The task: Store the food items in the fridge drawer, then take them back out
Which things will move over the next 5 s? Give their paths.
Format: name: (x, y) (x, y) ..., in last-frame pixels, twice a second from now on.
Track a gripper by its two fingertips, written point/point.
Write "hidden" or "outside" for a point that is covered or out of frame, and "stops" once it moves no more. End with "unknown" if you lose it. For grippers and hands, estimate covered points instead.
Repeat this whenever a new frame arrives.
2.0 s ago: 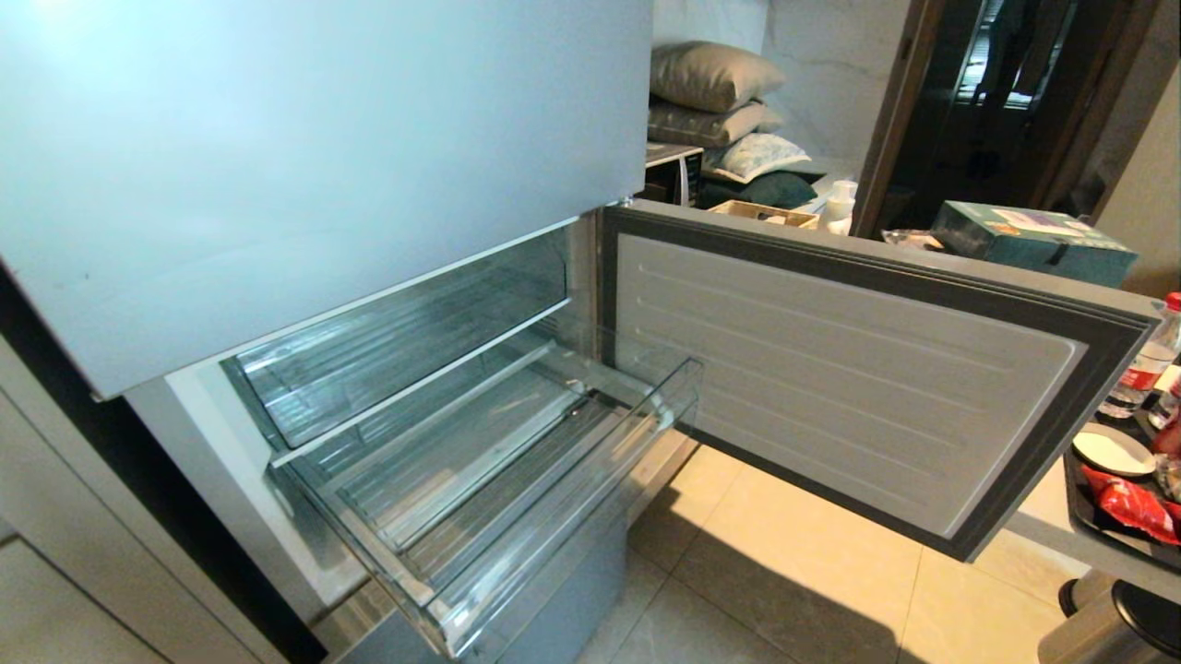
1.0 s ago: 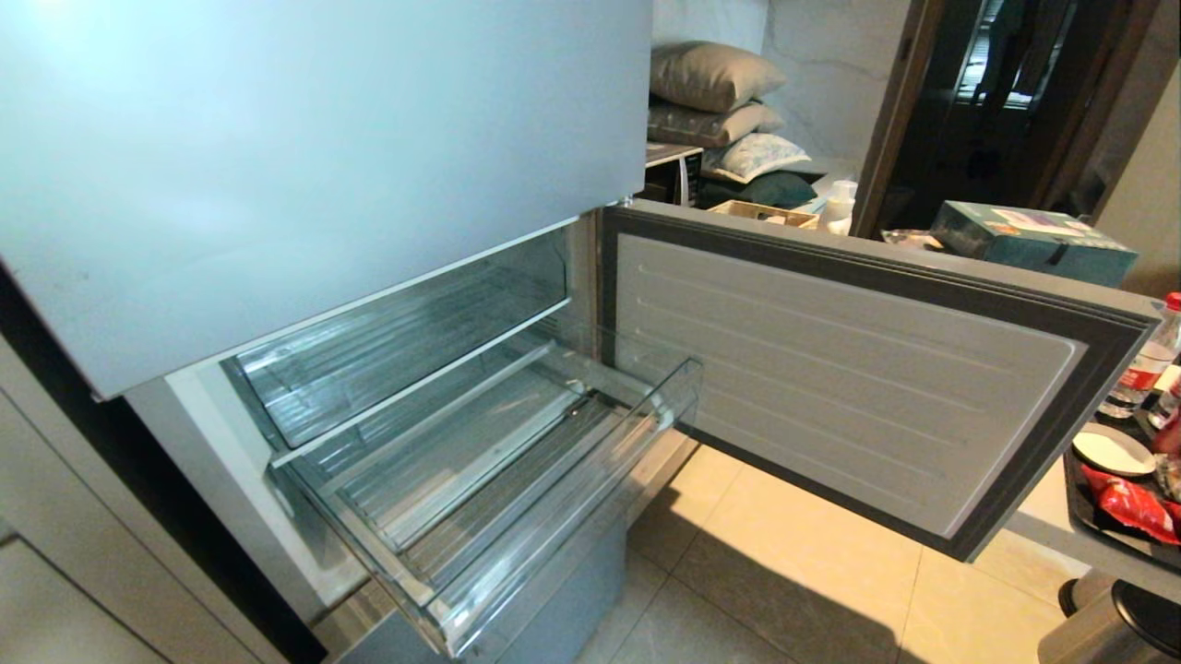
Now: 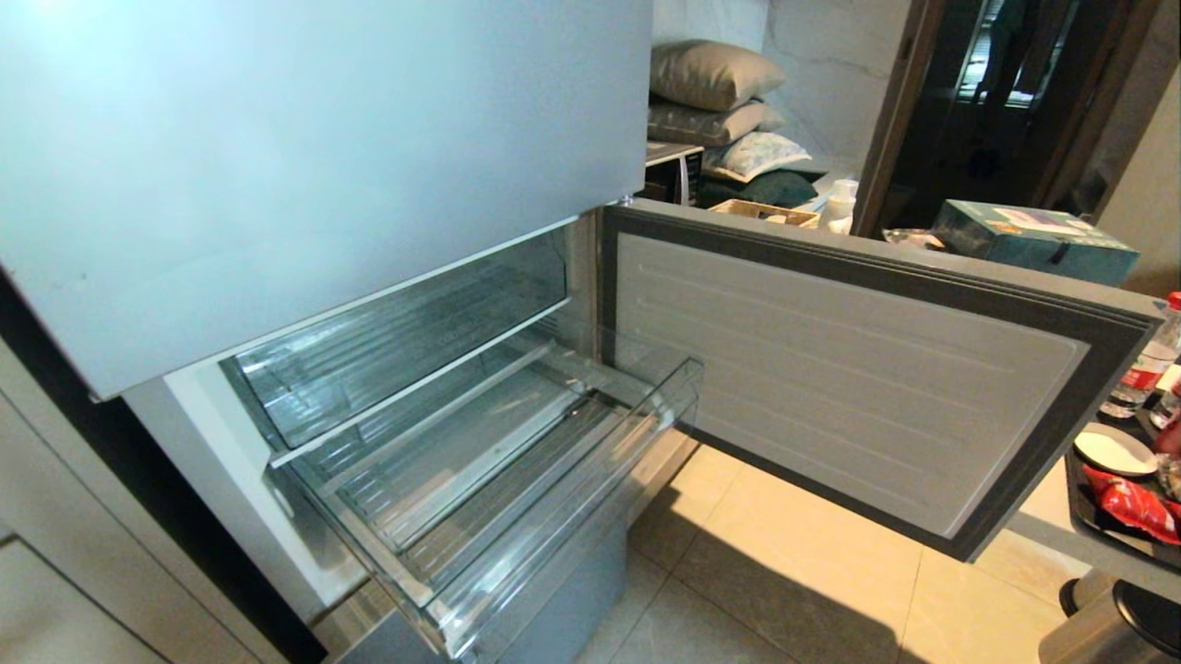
round orange-red food item: hidden hidden (1167, 396) (1141, 405) (1120, 422) (1113, 433) stops
robot's right gripper: outside outside (1155, 367)/outside (1105, 375)/(1147, 403) (1086, 394)/(1126, 421) (1078, 401)/(1121, 430) (1074, 394)/(1130, 431) (1100, 372)/(1158, 411) outside outside outside

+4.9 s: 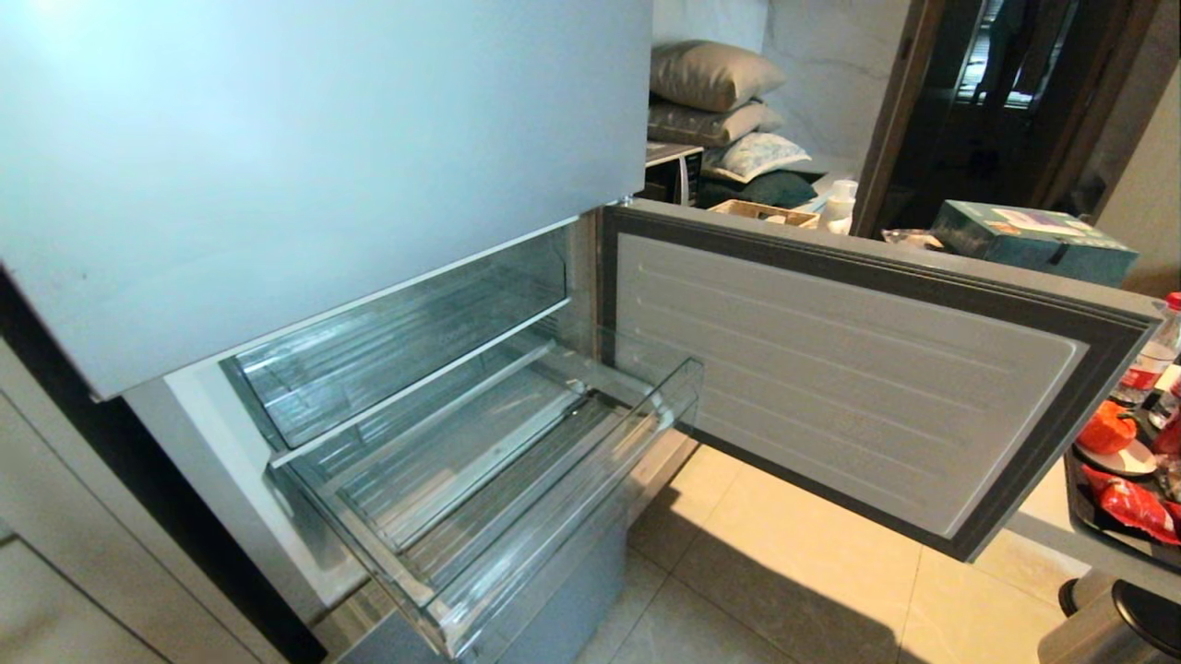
clear plastic fridge drawer: (495, 480) (501, 480) (507, 480) (604, 482) (701, 485) (766, 487) (766, 487) (766, 487) (750, 465) (721, 424) (692, 384)
silver fridge door: (862, 363) (874, 365) (886, 367) (965, 397) (1044, 428) (1096, 448) stops
robot's right gripper: outside outside outside outside outside outside outside (999, 574)/(1001, 574) (883, 527)/(885, 527) (812, 439)/(814, 440) (793, 406)/(794, 406)

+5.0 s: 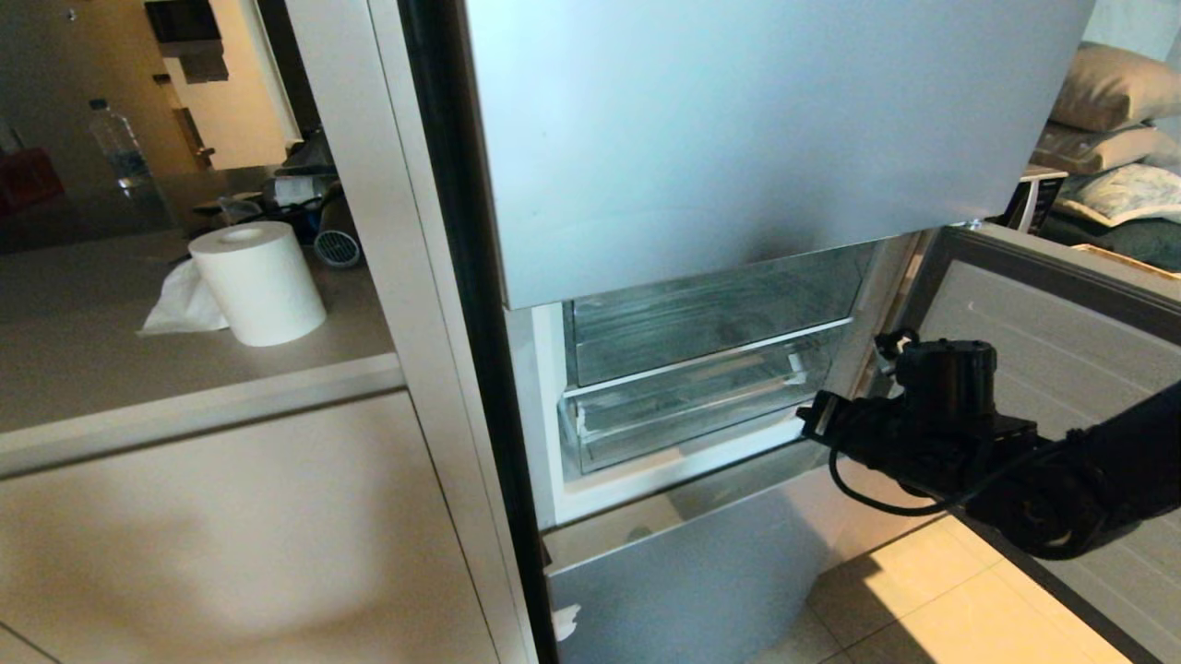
clear plastic fridge drawer: (692, 384) (692, 384) (692, 384) (692, 384) (692, 384) (690, 376) (686, 352) (685, 331) stops
silver fridge door: (1096, 444) (1096, 444) (1096, 444) (1096, 444) (1096, 444) (1088, 437) (1068, 412) (1050, 390) (1039, 380) stops
robot's right gripper: (793, 406)/(794, 406) (887, 447)/(888, 447) (1126, 628)/(1128, 627) outside outside outside stops

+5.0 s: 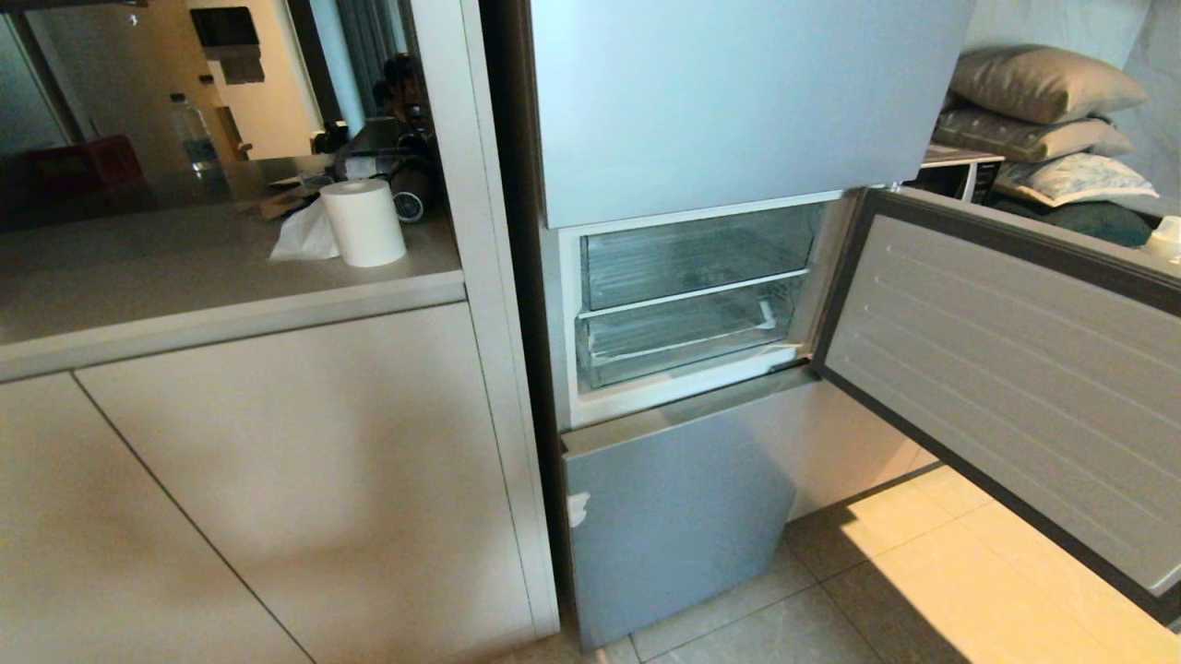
silver fridge door: (1039, 380) (1039, 380) (1039, 380) (1039, 380) (1039, 380) (1039, 380) (1039, 380) (1037, 387) (1028, 402) (1014, 412) (998, 419)

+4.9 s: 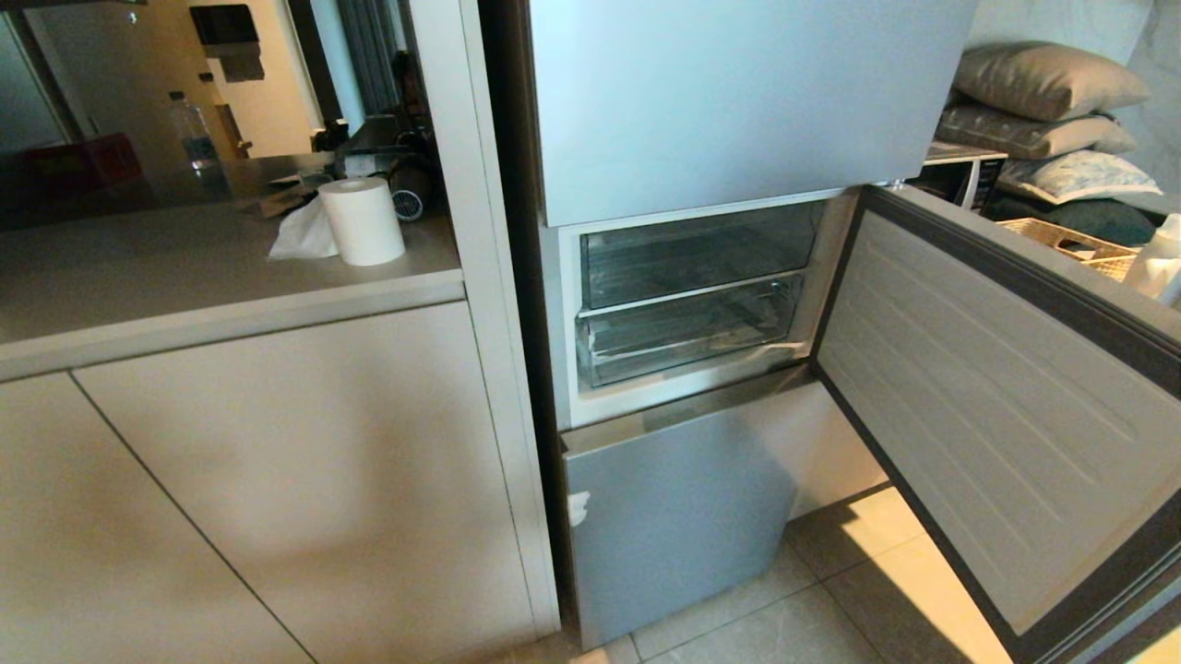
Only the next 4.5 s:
silver fridge door: (1006, 417) (974, 425) (917, 430) (845, 388) (773, 347) (716, 314) stops
robot's right gripper: outside (1114, 378)/(1115, 380) (960, 346)/(961, 348) (806, 326)/(806, 327) (685, 298)/(686, 298) (694, 327)/(696, 327) (964, 385)/(965, 385) outside outside outside

